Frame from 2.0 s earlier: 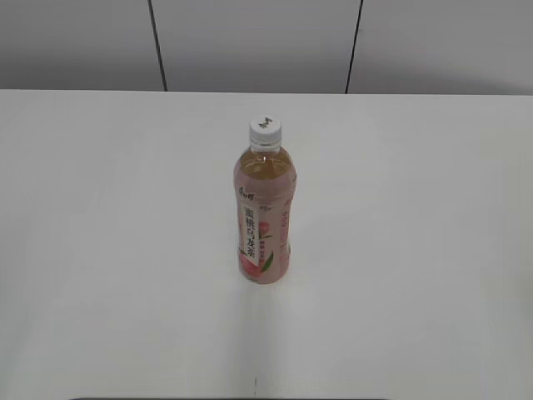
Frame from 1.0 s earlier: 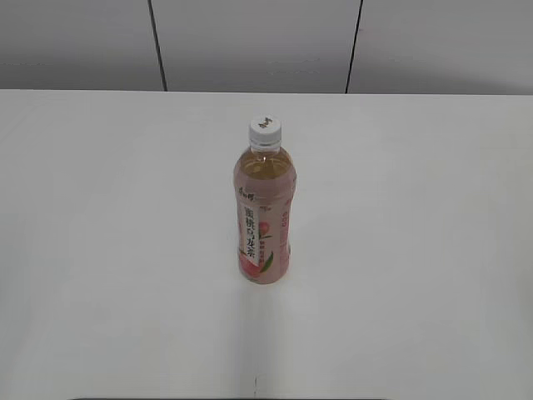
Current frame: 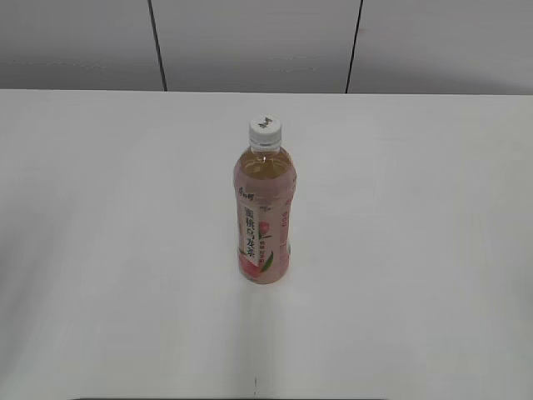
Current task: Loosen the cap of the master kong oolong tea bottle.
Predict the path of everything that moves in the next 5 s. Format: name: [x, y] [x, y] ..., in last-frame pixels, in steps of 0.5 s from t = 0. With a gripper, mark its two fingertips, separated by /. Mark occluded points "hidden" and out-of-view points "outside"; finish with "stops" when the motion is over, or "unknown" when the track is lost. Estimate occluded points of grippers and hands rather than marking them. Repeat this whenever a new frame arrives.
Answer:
robot's left gripper: outside outside outside outside outside [49, 141]/[81, 159] [145, 211]/[168, 236] [221, 200]/[239, 235] [241, 172]/[263, 206] [246, 205]/[266, 237] [271, 185]/[291, 218]

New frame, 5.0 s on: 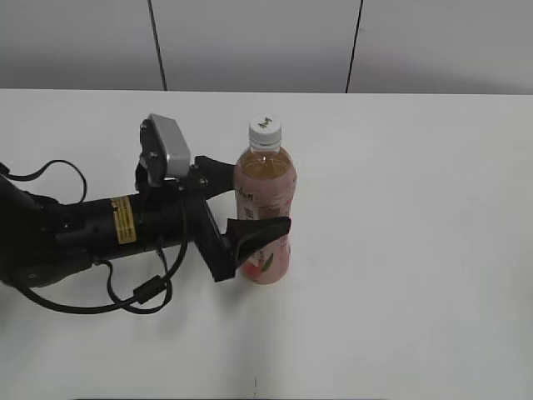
pink-labelled oolong tea bottle: [265, 206] [268, 211] [268, 211] [265, 208] [262, 204] [259, 201] [257, 199] [254, 197] stops
white bottle cap: [266, 129] [269, 132] [269, 132] [270, 131] [271, 129] [272, 132] [275, 135] [276, 139] [275, 138] stops
robot's left gripper: [266, 183]/[286, 216] [283, 188]/[299, 211] [283, 188]/[299, 210] [282, 185]/[298, 207] [277, 181]/[293, 204] [272, 181]/[287, 208] [271, 183]/[285, 212] [268, 182]/[283, 211] [265, 181]/[280, 209] stops
robot's right gripper: outside outside outside outside outside outside [492, 136]/[524, 150] [315, 115]/[352, 131] [291, 103]/[326, 130] [257, 113]/[290, 142] [259, 119]/[292, 147]

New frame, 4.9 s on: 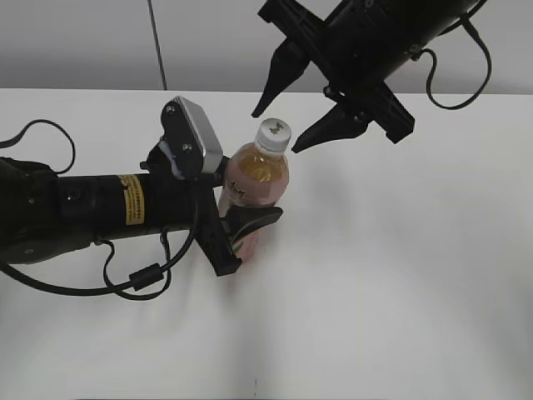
pink-labelled oolong tea bottle: [252, 194] [252, 195] [252, 195] [252, 197] [252, 197] [246, 194] [245, 193] [246, 193] [247, 193] [250, 193] [256, 183]
white bottle cap: [273, 135] [274, 137] [276, 138] [279, 141] [281, 142] [277, 134] [275, 131] [277, 132] [275, 129] [281, 109] [314, 44]
robot's left gripper: [264, 180]/[279, 207] [264, 180]/[278, 208] [263, 180]/[278, 208] [264, 180]/[278, 209] [264, 180]/[278, 209] [262, 181]/[277, 209] [261, 178]/[276, 206] [261, 178]/[276, 205] [262, 177]/[277, 205] [263, 178]/[278, 206] [269, 167]/[285, 194]
robot's right gripper: [259, 115]/[293, 143] [258, 125]/[291, 152] [261, 130]/[285, 150] [266, 136]/[292, 150] [274, 144]/[294, 140] [278, 145]/[285, 127] [273, 144]/[263, 119] [280, 147]/[258, 129] [278, 138]/[255, 127] [274, 120]/[250, 102] [317, 63]/[304, 32]

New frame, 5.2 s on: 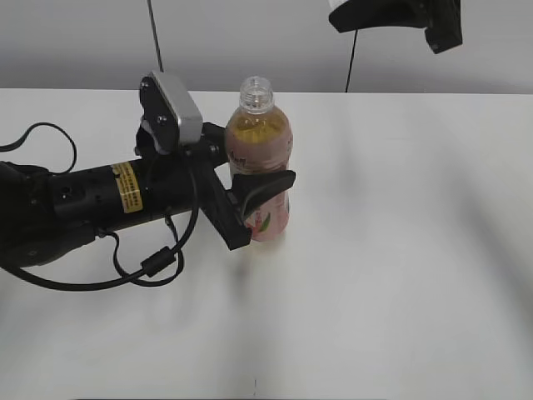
pink-labelled oolong tea bottle: [261, 164] [257, 183] [252, 190] [253, 193] [256, 196] stops
white bottle cap: [340, 4] [381, 113] [421, 213] [409, 234] stops
robot's left gripper: [274, 145]/[292, 170] [269, 165]/[288, 183] [264, 172]/[283, 189] [266, 174]/[285, 192] [268, 165]/[292, 189] [251, 181]/[276, 205] [179, 185]/[206, 201] [92, 143]/[127, 148] [14, 188]/[53, 176] outside/[1, 136] outside
robot's right gripper: [334, 23]/outside [367, 119]/[378, 110] [407, 223]/[422, 216] [400, 237]/[418, 230] [393, 239]/[424, 229] [394, 231]/[427, 221] [398, 227]/[432, 217] [397, 229]/[432, 221] [396, 229]/[431, 222] [404, 217]/[441, 212] [479, 254]/[523, 246]

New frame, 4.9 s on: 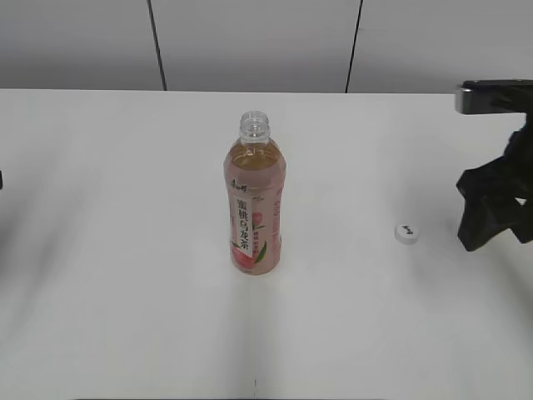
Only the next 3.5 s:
robot's right gripper: [465, 246]/[508, 238] outside outside stops

